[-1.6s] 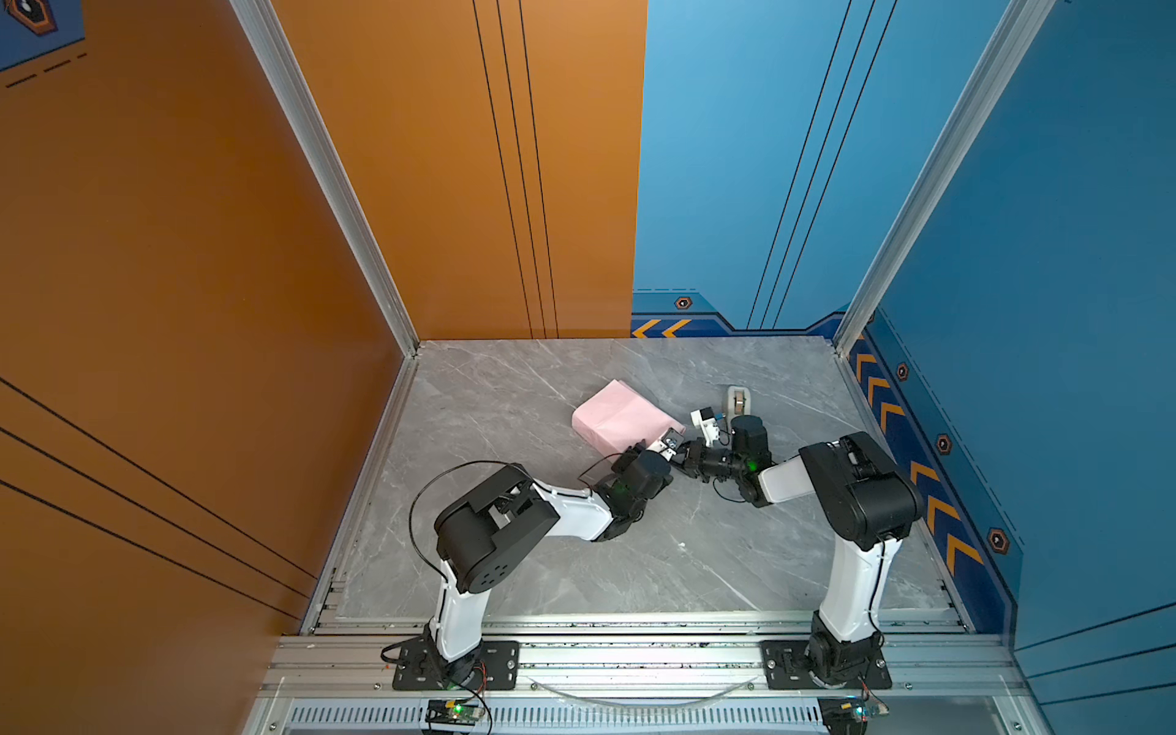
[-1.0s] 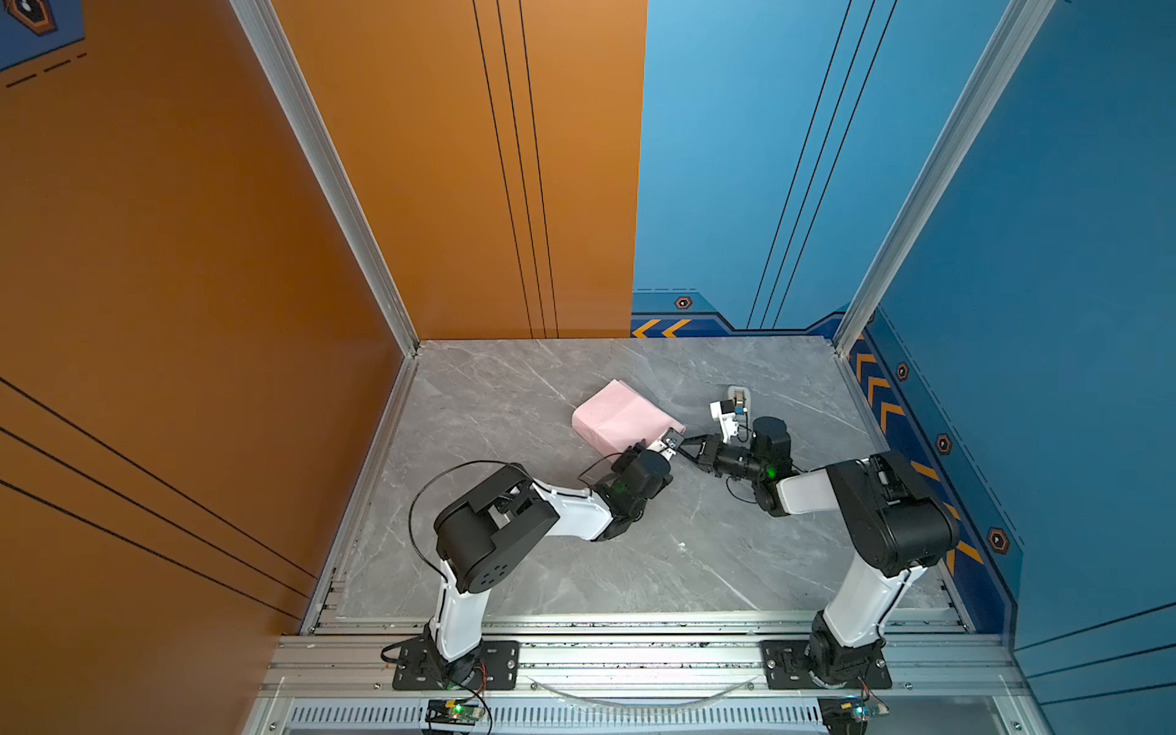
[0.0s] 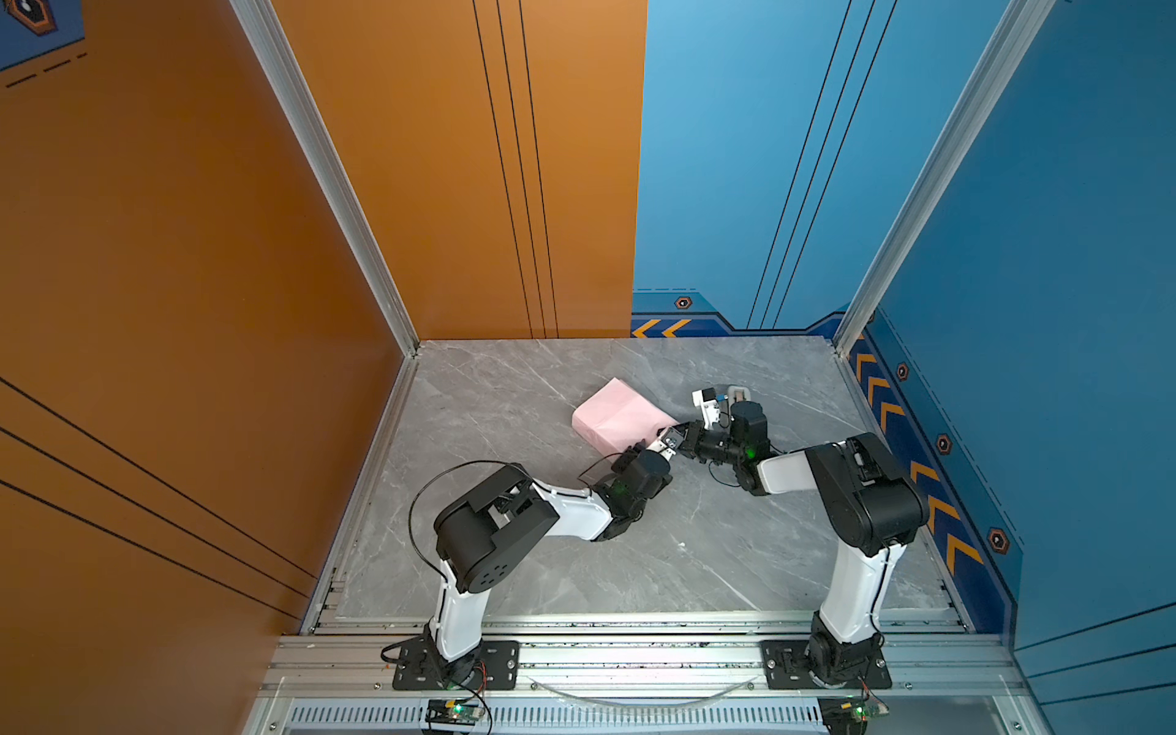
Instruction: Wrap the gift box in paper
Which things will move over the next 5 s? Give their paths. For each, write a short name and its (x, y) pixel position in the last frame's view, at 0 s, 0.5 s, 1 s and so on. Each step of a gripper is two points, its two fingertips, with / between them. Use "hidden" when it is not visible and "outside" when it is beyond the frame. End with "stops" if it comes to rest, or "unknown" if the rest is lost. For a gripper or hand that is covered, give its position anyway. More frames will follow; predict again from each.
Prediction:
gift box in pink paper: (623, 421) (623, 421) (623, 421) (623, 421) (626, 429) (625, 438) (628, 439) (628, 437) (641, 426) (647, 441) (652, 452)
robot's left gripper: (643, 450)/(656, 460) (643, 450)/(656, 460) (643, 450)/(656, 460) (640, 453)/(657, 470) (600, 457)/(627, 476) (561, 467)/(593, 464) (585, 457)/(611, 448) (603, 444)/(621, 439) (614, 435)/(634, 438) (624, 464)/(643, 475) (616, 480)/(640, 497)
robot's right gripper: (659, 433)/(659, 433) (661, 427)/(662, 427) (652, 436)/(653, 436) (672, 407)/(683, 411) (655, 414)/(671, 418) (652, 443)/(668, 453) (648, 427)/(666, 436) (644, 432)/(656, 437) (659, 430)/(669, 430) (670, 447)/(681, 442) (675, 476)/(693, 466)

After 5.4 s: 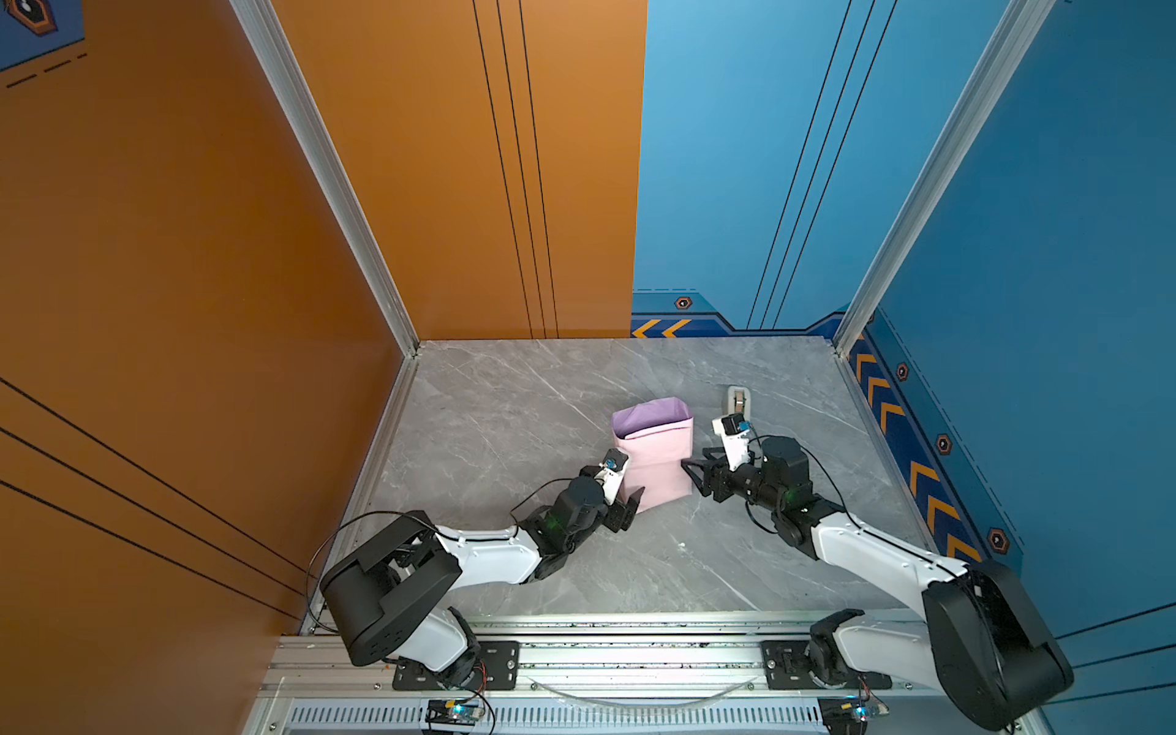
robot's left gripper: (612, 469)/(642, 489) (620, 480)/(640, 495) (609, 480)/(640, 503) (598, 446)/(632, 461) (604, 438)/(632, 446) (608, 443)/(625, 446) (616, 449)/(626, 452) stops
robot's right gripper: (682, 463)/(703, 452) (674, 474)/(684, 469) (680, 480)/(699, 469) (671, 446)/(691, 435) (665, 446)/(682, 439) (667, 444)/(682, 440) (676, 454)/(694, 450) (684, 455)/(692, 453) (684, 449)/(704, 445) (691, 446)/(709, 447) (673, 453)/(691, 453)

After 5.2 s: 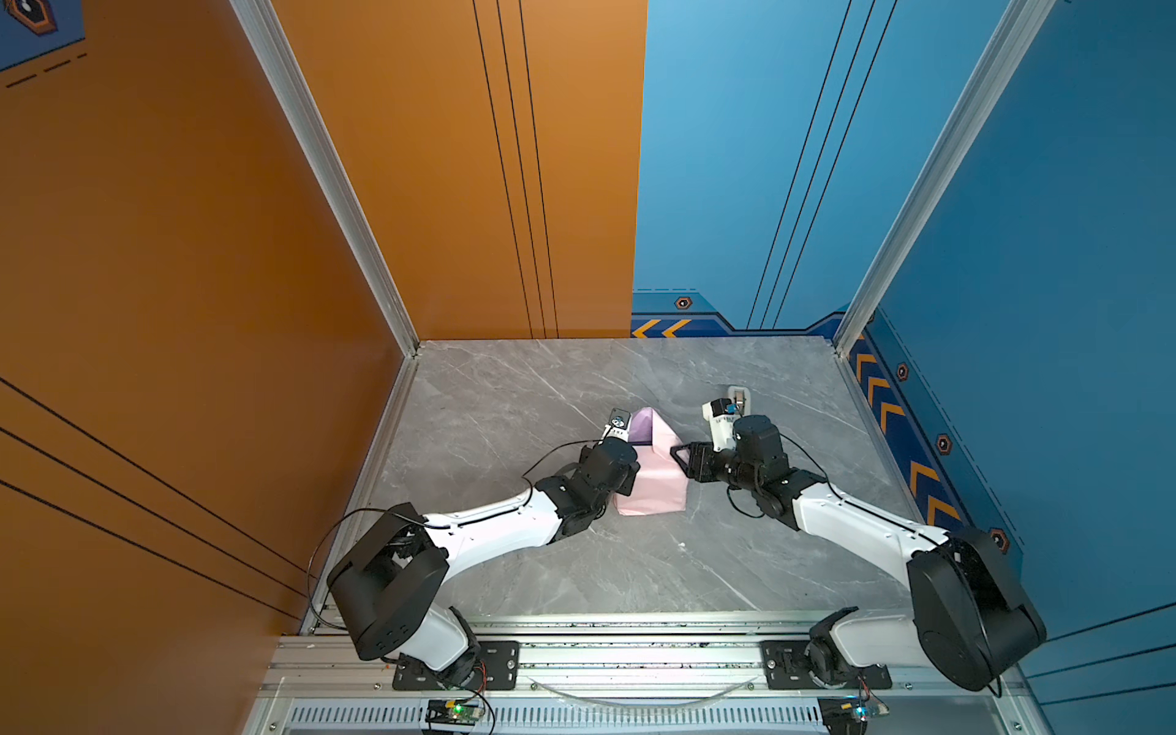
robot's left gripper: (613, 447)/(626, 451) (613, 446)/(622, 449) (611, 444)/(621, 446) (598, 437)/(620, 442) (559, 436)/(583, 436) (602, 446)/(622, 447) (611, 448)/(629, 451) (614, 449)/(631, 452) (622, 441)/(637, 447) (631, 440)/(642, 447) (637, 446)/(644, 452)
robot's right gripper: (672, 452)/(690, 452) (672, 452)/(689, 452) (672, 452)/(689, 451) (672, 452)/(690, 451) (673, 452)/(690, 451) (674, 453)/(691, 452) (674, 455)/(691, 454) (662, 451)/(681, 447) (659, 451)/(677, 445) (660, 456)/(676, 448) (651, 450)/(664, 442)

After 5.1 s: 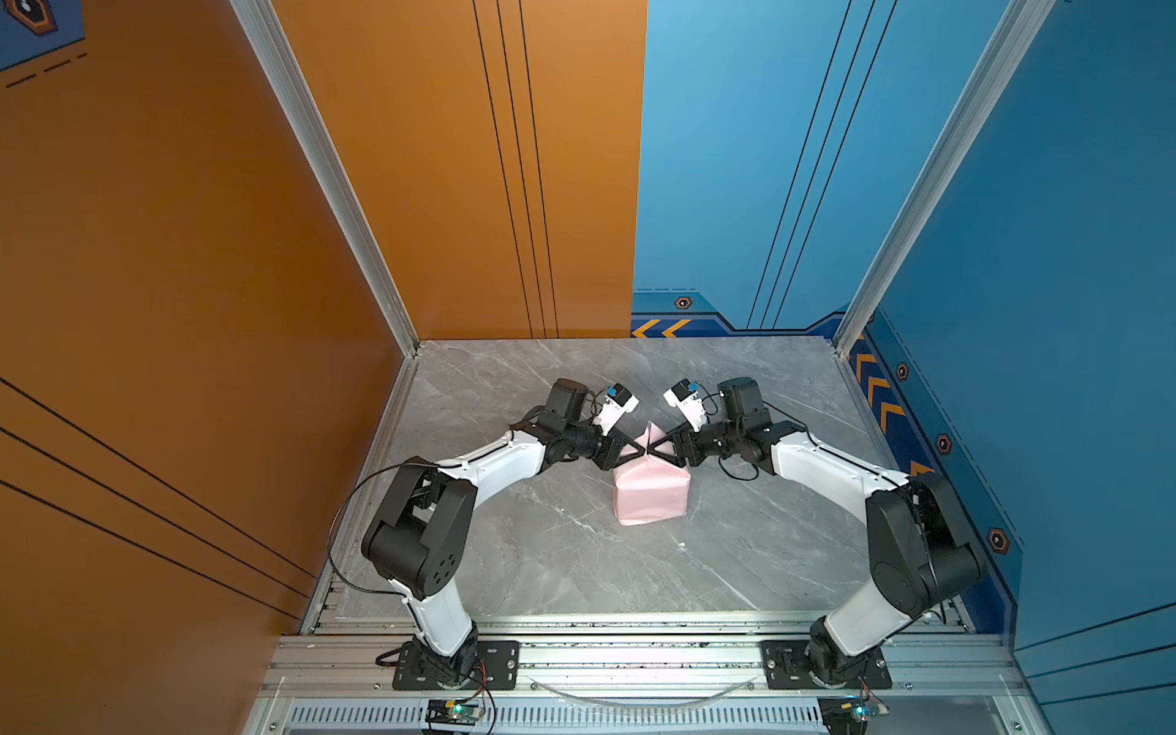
robot's left gripper: (638, 447)/(644, 453) (639, 448)/(642, 451) (632, 448)/(639, 455) (622, 452)/(634, 460) (605, 453)/(619, 460) (628, 453)/(630, 454) (629, 454)/(630, 455) (638, 453)/(638, 454) (632, 459)/(634, 460) stops
robot's right gripper: (649, 450)/(660, 441) (643, 450)/(653, 440) (660, 454)/(673, 445) (661, 463)/(677, 454) (662, 463)/(678, 454) (661, 463)/(677, 453) (661, 463)/(677, 454) (660, 463)/(676, 452) (670, 459)/(692, 452) (674, 464)/(699, 473) (667, 471)/(687, 482)

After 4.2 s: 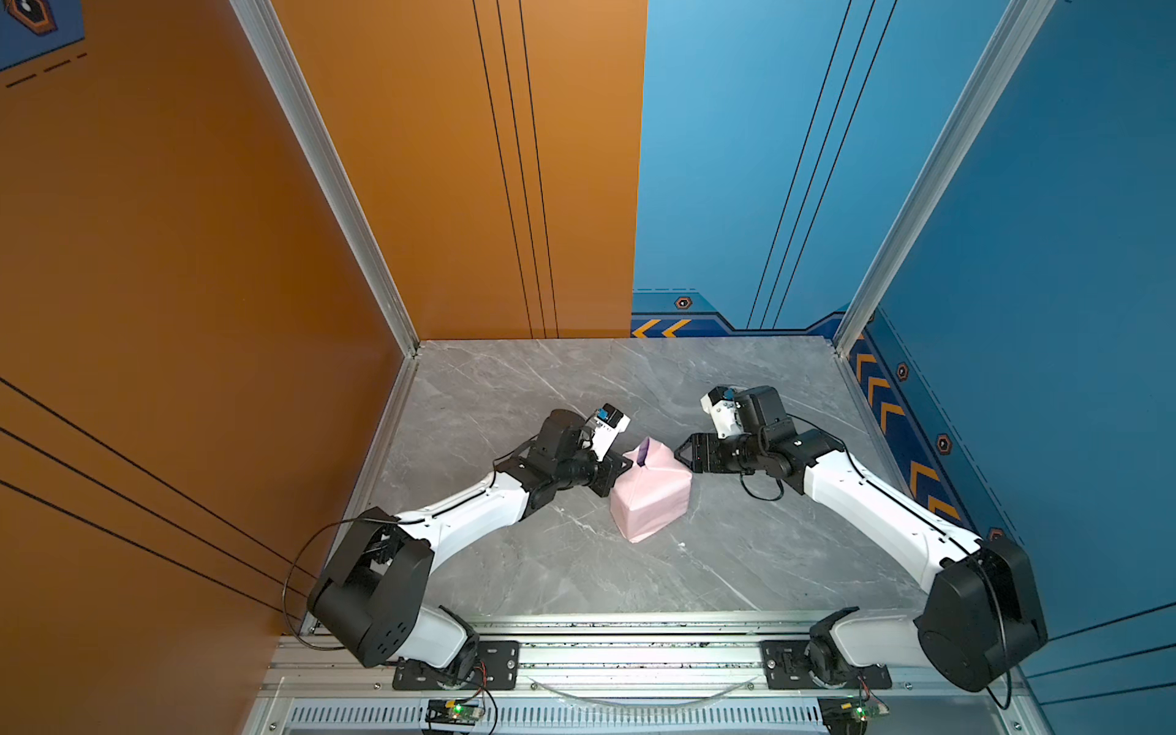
robot's left gripper: (631, 464)/(632, 464) (625, 460)/(633, 465) (638, 467)/(638, 467) (640, 476)/(640, 476) (640, 474)/(640, 474) (642, 473)/(643, 473) (642, 474)/(642, 475) (648, 476)/(648, 476) stops
robot's right gripper: (675, 455)/(700, 455) (670, 471)/(694, 483) (664, 466)/(683, 476) (665, 444)/(687, 461) (662, 446)/(684, 467) (664, 452)/(687, 474) (665, 458)/(688, 483) (658, 473)/(684, 496) (674, 462)/(701, 491) (689, 453)/(710, 484) (674, 454)/(697, 485)

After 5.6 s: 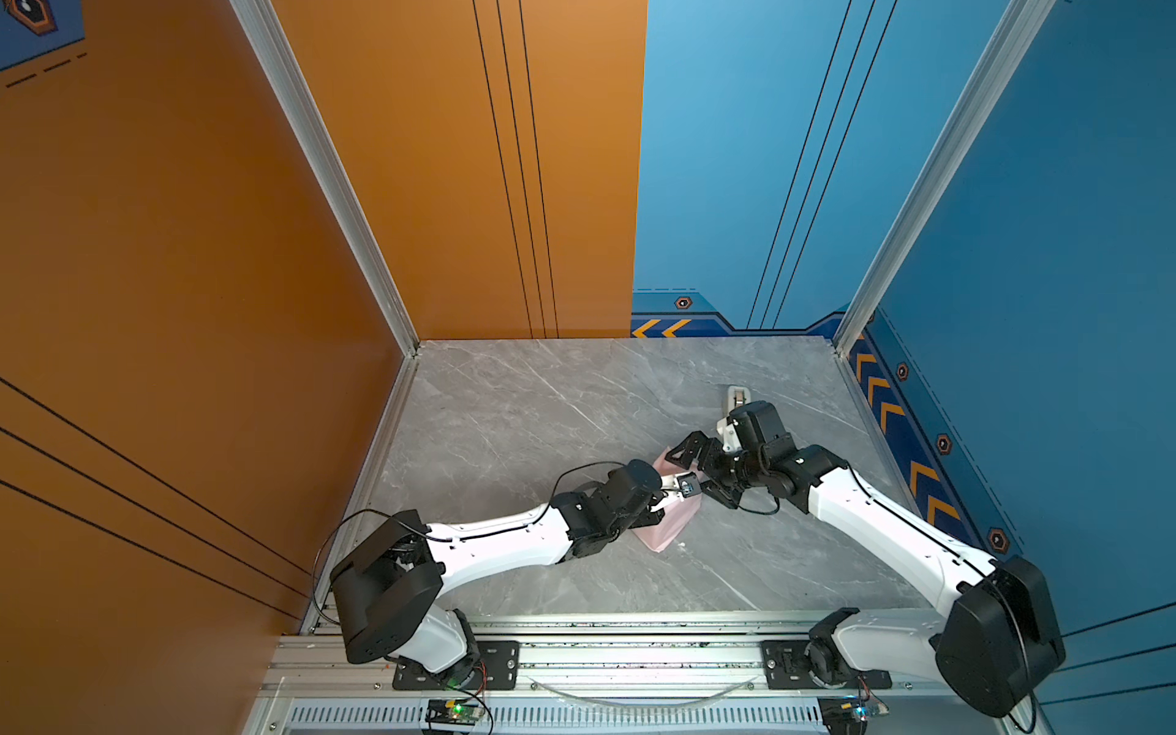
robot's left gripper: (655, 478)/(655, 478) (652, 474)/(654, 479) (636, 459)/(653, 496) (622, 455)/(647, 473) (627, 469)/(649, 480) (632, 467)/(655, 480) (624, 448)/(650, 456) (643, 454)/(654, 456) (632, 455)/(656, 461) (630, 469)/(657, 470) (637, 466)/(655, 467)

